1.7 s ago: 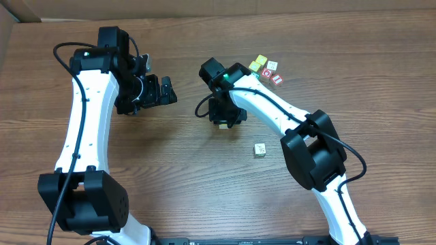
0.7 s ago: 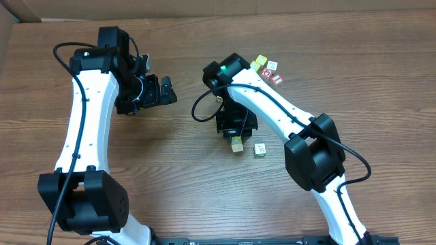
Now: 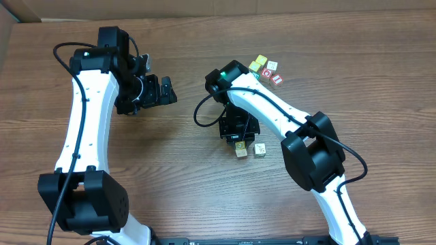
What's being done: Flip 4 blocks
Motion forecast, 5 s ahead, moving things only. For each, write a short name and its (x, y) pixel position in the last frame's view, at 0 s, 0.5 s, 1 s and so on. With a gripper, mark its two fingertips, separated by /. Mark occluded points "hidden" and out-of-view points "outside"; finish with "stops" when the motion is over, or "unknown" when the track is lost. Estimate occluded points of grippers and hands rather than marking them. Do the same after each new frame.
cream block with yellow face: (241, 150) (243, 152) (244, 155) stops
robot's right gripper: (237, 149)/(246, 148) (233, 147)/(245, 145) (237, 155)/(237, 155) (234, 160)/(234, 160) (233, 163)/(233, 163) (237, 160)/(237, 160) (238, 157)/(238, 157) (242, 151)/(242, 151) (239, 158)/(239, 158) (240, 162)/(240, 162) (240, 157)/(240, 157)

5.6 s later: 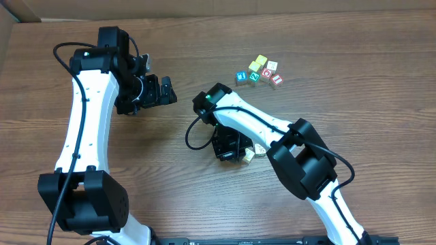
robot's right gripper: (237, 163)/(239, 163) (241, 159)/(243, 158) (240, 155)/(243, 154) (241, 155)/(244, 153) (241, 152)/(244, 151) (233, 144)/(233, 144) (250, 136)/(250, 136) (254, 160)/(254, 160) (250, 163)/(250, 163) (256, 164)/(256, 164) (254, 163)/(254, 163)

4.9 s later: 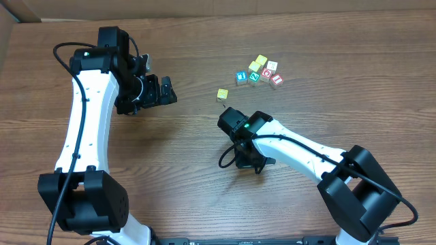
robot's right gripper: (255, 163)/(255, 163) (254, 162)/(254, 162) (255, 164)/(255, 164) (236, 154)/(236, 154) (239, 149)/(239, 149) (239, 149)/(239, 149) (243, 149)/(243, 149) (245, 146)/(246, 146) (231, 82)/(250, 85) (256, 79)/(283, 82) (300, 70)/(320, 73)

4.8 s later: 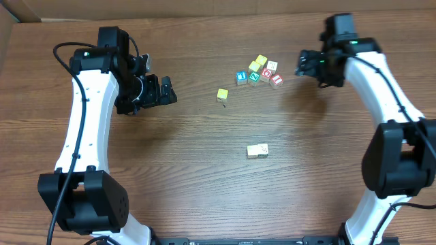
red letter I block: (277, 81) (277, 81) hidden hidden hidden hidden hidden (287, 109) (286, 128) (284, 144) (282, 147)
robot's right gripper: (299, 70)/(324, 77) (282, 72)/(302, 69) (272, 82)/(290, 75) (272, 82)/(288, 75) (272, 82)/(285, 76) (272, 83)/(282, 79) (274, 86)/(282, 83) (281, 99)/(289, 98) (285, 141)/(293, 141) (275, 146)/(292, 147) (282, 139)/(294, 139)

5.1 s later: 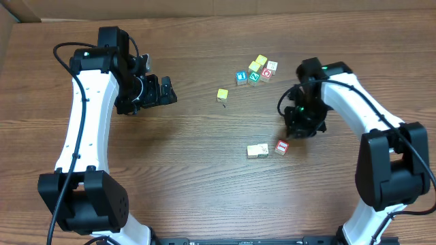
robot's right gripper: (290, 138)/(293, 138) (294, 145)/(294, 145) (288, 140)/(288, 140) (296, 144)/(296, 144) (289, 144)/(289, 144) (288, 140)/(288, 140) (290, 144)/(290, 144) (285, 144)/(285, 144) (288, 140)/(288, 140) (280, 147)/(280, 147) (279, 148)/(279, 148)

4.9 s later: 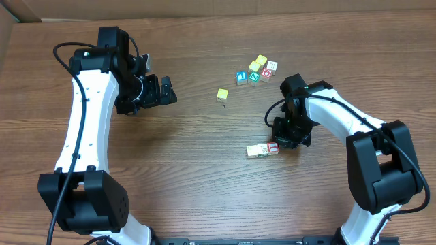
robot's left gripper: (143, 108)/(174, 101) (143, 108)/(174, 101) (143, 108)/(174, 101) (143, 108)/(174, 101) (142, 104)/(173, 96) (131, 90)/(164, 85) (179, 72)/(206, 66) (227, 86)/(248, 86) (198, 68)/(225, 68) (211, 93)/(230, 95) (220, 89)/(235, 91)
robot's right gripper: (279, 148)/(279, 148) (279, 148)/(279, 148) (276, 151)/(276, 151) (287, 135)/(295, 137) (320, 101)/(350, 113) (335, 101)/(366, 115) stops

